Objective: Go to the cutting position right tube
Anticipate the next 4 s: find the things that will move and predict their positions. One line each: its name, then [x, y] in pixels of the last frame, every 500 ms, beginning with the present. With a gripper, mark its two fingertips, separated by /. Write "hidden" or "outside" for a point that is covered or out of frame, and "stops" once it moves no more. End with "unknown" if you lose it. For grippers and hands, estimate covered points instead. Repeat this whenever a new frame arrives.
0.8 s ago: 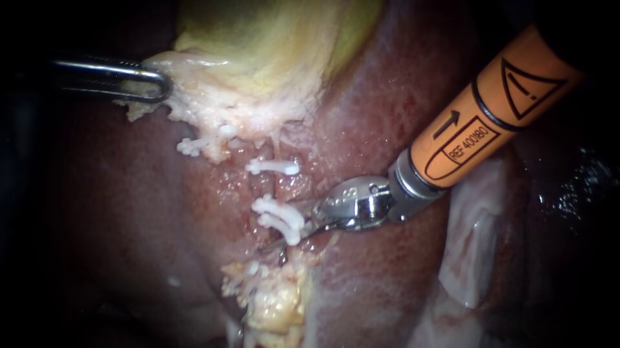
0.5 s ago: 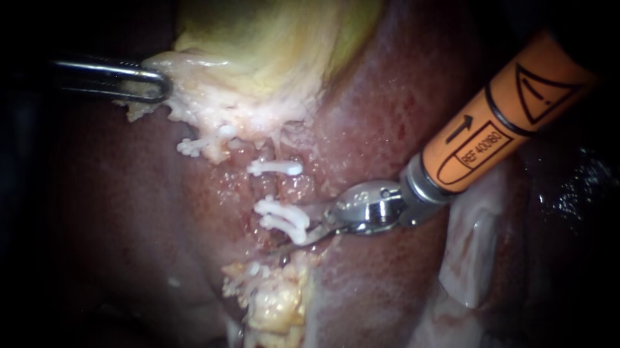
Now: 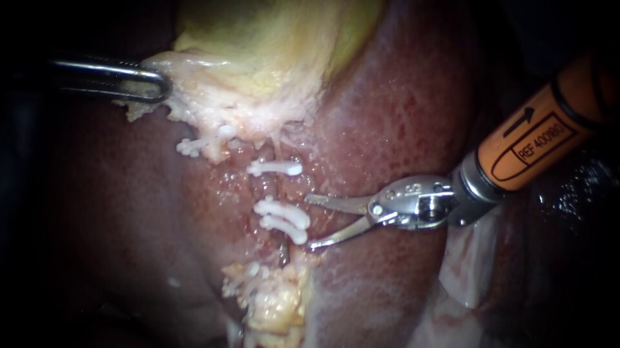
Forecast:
white surgical clip: [283, 212] [280, 209] [281, 208] [281, 210] [279, 213] [275, 216] [275, 220] [282, 224] [289, 227]
white surgical clip: [284, 227] [282, 225] [282, 224] [283, 226] [281, 229] [278, 231] [278, 234] [282, 238] [286, 242]
right gripper (scissors): [304, 198]/[309, 246] [292, 191]/[290, 233] [287, 187]/[277, 226] [289, 180]/[289, 222] [276, 179]/[284, 223] [252, 184]/[258, 228] [234, 187]/[240, 232] [225, 188]/[231, 233] [217, 189]/[223, 234]

